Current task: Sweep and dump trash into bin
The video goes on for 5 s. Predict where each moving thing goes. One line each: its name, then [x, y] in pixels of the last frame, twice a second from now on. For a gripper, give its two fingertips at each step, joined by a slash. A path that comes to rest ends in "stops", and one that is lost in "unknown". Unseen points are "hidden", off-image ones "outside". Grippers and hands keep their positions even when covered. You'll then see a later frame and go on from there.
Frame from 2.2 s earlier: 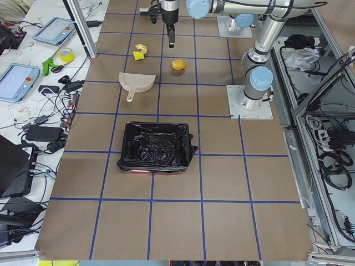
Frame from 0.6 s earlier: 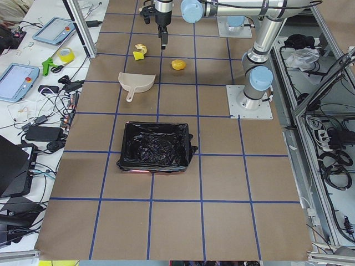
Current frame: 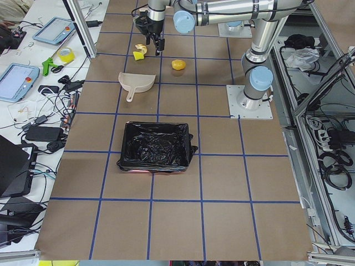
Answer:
beige hand brush: [156, 11] [155, 10] [155, 10] [154, 9] [153, 9] [152, 10] [154, 19] [151, 32] [149, 44] [148, 56] [147, 63]
yellow sponge piece: [138, 55] [138, 55] [138, 55] [138, 55] [138, 55] [138, 55] [138, 55] [138, 55] [139, 64] [141, 76] [142, 83]
pale curved bread piece: [141, 49] [141, 49] [141, 49] [141, 49] hidden hidden hidden hidden hidden hidden [139, 74]
robot's left gripper: [157, 56]/[148, 46] [148, 69]/[137, 60] [140, 75]/[128, 66] [137, 81]/[123, 74] [136, 89]/[123, 83] [138, 95]/[125, 90] [139, 96]/[126, 93] [139, 97]/[126, 94] [137, 97]/[128, 95] stops
robot's right gripper: [163, 5]/outside [167, 9]/[166, 2] [169, 11]/[168, 5] [168, 10]/[168, 8] [167, 8]/[167, 6] [166, 9]/[166, 7] [169, 19]/[169, 17] [166, 34]/[167, 31] [164, 46]/[164, 43] [160, 59]/[161, 57] [159, 67]/[159, 64]

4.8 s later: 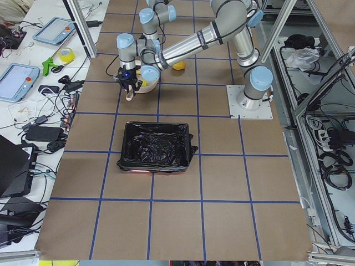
beige dustpan: [140, 84] [140, 84] [140, 84] [149, 82] [158, 80] [163, 80] [166, 82] stops
beige hand brush: [147, 65] [146, 59] [146, 54] [161, 48] [177, 42] [183, 43] [183, 49] [182, 54] [181, 57] [179, 58] [177, 55]
yellow sponge piece: [142, 83] [143, 83] [144, 83] [152, 81] [161, 79] [166, 79] [168, 81] [170, 82] [170, 83] [168, 83] [167, 82]
orange potato-shaped lump: [179, 65] [179, 65] [179, 65] hidden hidden hidden hidden [176, 70] [175, 71] stops
robot's left gripper: [134, 96]/[129, 95] [135, 96]/[130, 95] [135, 96]/[129, 95] [139, 93]/[133, 92] [151, 91]/[146, 90] [165, 93]/[160, 92] [171, 94]/[165, 94] [171, 94]/[166, 94] [170, 94]/[165, 95] [170, 94]/[165, 94] [168, 92]/[163, 92]
robot's right gripper: [159, 66]/[159, 63] [158, 69]/[159, 67] [161, 60]/[161, 58] [176, 44]/[176, 41] [194, 40]/[194, 37] [204, 47]/[204, 44] [208, 56]/[208, 53] [204, 62]/[205, 59] [196, 70]/[197, 68] [191, 75]/[192, 72] [187, 57]/[188, 54]

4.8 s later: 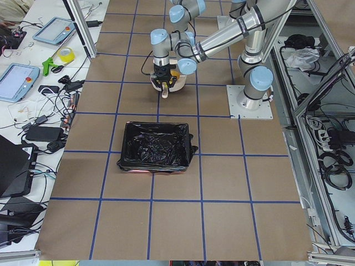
beige hand brush: [177, 58] [177, 49] [176, 40] [178, 34] [180, 35] [179, 43] [178, 52] [176, 60] [175, 68] [173, 73] [171, 69]
orange potato-shaped lump: [173, 74] [173, 65] [174, 56] [174, 51] [173, 52] [173, 54] [173, 57] [172, 65] [171, 74] [172, 79] [174, 77]
robot's right gripper: [190, 65]/[190, 62] [182, 40]/[182, 38] [183, 36]/[184, 33] [188, 29]/[188, 26] [195, 37]/[195, 34] [197, 46]/[198, 43] [194, 55]/[195, 52] [191, 66]/[191, 63] [189, 74]/[190, 71] [187, 79]/[188, 77] [187, 76]/[187, 74]

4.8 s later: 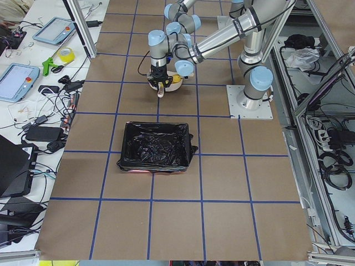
beige dustpan: [164, 82] [164, 78] [163, 74] [161, 73] [158, 75] [155, 77] [159, 97] [162, 115] [164, 134] [160, 143] [155, 146]
beige hand brush: [172, 74] [167, 59] [162, 44] [157, 30] [153, 17] [149, 4] [150, 6] [150, 8] stops
yellow sponge piece: [163, 82] [163, 78] [162, 73] hidden hidden hidden hidden hidden [164, 133] [159, 142] [155, 143]
orange potato-shaped lump: [174, 79] [173, 74] [172, 69] [170, 68] [167, 70] [164, 72] [170, 90] [174, 107] [178, 125] [174, 133] [172, 137]
robot's left gripper: [164, 92]/[159, 92] [164, 92]/[159, 91] [165, 87]/[159, 87] [162, 80]/[157, 80] [157, 78]/[151, 79] [155, 91]/[149, 91] [158, 111]/[151, 110] [159, 133]/[152, 131] [151, 148]/[144, 146] [145, 157]/[138, 154] [142, 162]/[135, 159]
robot's right gripper: [186, 78]/[187, 76] [186, 69]/[187, 66] [182, 56]/[183, 53] [173, 30]/[174, 27] [166, 14]/[166, 11] [165, 5]/[165, 3] [164, 8]/[164, 6] [165, 11]/[165, 9] [165, 11]/[165, 9] [161, 8]/[161, 1] outside

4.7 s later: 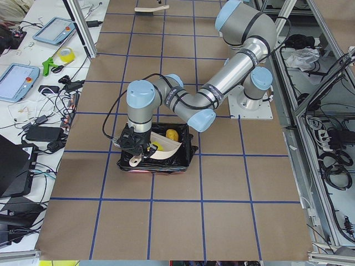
beige dustpan: [159, 147] [153, 146] [148, 145] [145, 144] [144, 142] [142, 135] [144, 125] [151, 105] [158, 85] [153, 78] [148, 77]
yellow sponge piece: [157, 146] [154, 141] [151, 136] [150, 135] [148, 137] [140, 140] [136, 141] stops
robot's left gripper: [143, 160]/[136, 157] [140, 163]/[132, 160] [129, 145]/[122, 141] [125, 138]/[119, 134] [126, 130]/[120, 125] [121, 119]/[116, 115] [124, 113]/[118, 109] [138, 94]/[132, 90] [146, 87]/[139, 85] [147, 83]/[141, 82] [143, 84]/[137, 84]
robot's right gripper: [160, 3]/outside outside outside outside outside stops

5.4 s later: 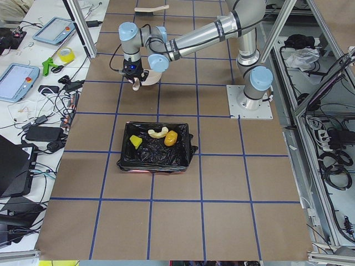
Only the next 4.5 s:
beige dustpan: [144, 77] [141, 78] [138, 80] [137, 81] [137, 83] stops
robot's left gripper: [141, 86]/[135, 85] [137, 88]/[131, 87] [135, 89]/[129, 89] [134, 92]/[129, 91] [135, 94]/[129, 94] [133, 95]/[128, 94] [134, 95]/[129, 95] [136, 95]/[131, 95] stops

